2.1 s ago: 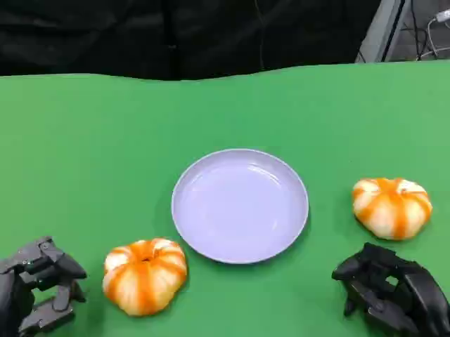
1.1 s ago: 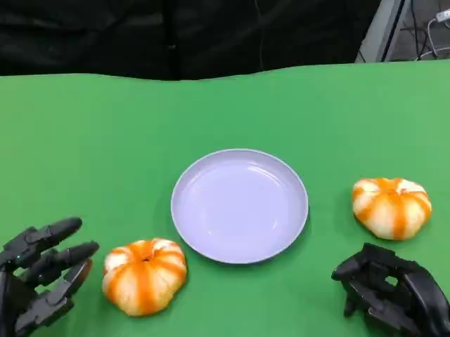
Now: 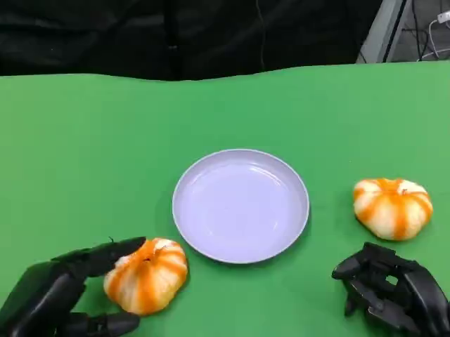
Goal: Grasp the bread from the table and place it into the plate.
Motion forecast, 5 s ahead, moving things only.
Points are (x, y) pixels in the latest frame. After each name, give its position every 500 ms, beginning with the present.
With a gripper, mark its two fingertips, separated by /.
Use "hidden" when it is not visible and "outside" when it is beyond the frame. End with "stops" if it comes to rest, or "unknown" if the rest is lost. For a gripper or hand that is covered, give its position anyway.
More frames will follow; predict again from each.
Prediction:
orange and white striped bread: (146, 275) (147, 271) (143, 269) (141, 269) (142, 264) (145, 244) (157, 218) (186, 212) (214, 205) (235, 208) (236, 209)
left gripper: (138, 321)/(145, 239) (160, 318)/(167, 245) (157, 301)/(162, 237) (144, 298)/(165, 240) (152, 295)/(162, 246) (159, 279)/(162, 237) (169, 255)/(175, 218) (196, 247)/(202, 214) (222, 240)/(229, 211) (240, 240)/(249, 213) (243, 237)/(251, 211)
right gripper: (348, 314)/(333, 275) (347, 314)/(333, 275) (347, 313)/(332, 275) (346, 314)/(332, 275) (346, 314)/(331, 275) (346, 314)/(332, 275) (345, 314)/(331, 276) (344, 314)/(329, 275) (343, 314)/(328, 275) (341, 314)/(326, 275) (338, 312)/(323, 274)

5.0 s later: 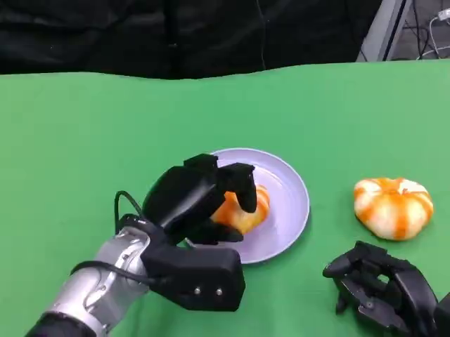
orange and white striped bread: (236, 209) (243, 216) (243, 220) (243, 223) stops
left gripper: (243, 237)/(251, 211) (243, 239)/(265, 206) (232, 218)/(241, 170) (221, 196)/(218, 133) (204, 181)/(191, 107) (161, 193)/(151, 123) (118, 205)/(111, 140) (84, 241)/(75, 178) (69, 248)/(58, 190) (64, 249)/(52, 198) (71, 257)/(67, 206)

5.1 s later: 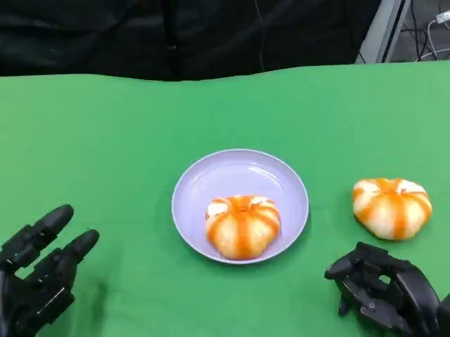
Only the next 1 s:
left gripper: (73, 258)/(70, 207) (73, 262)/(75, 212) (69, 270)/(89, 248)

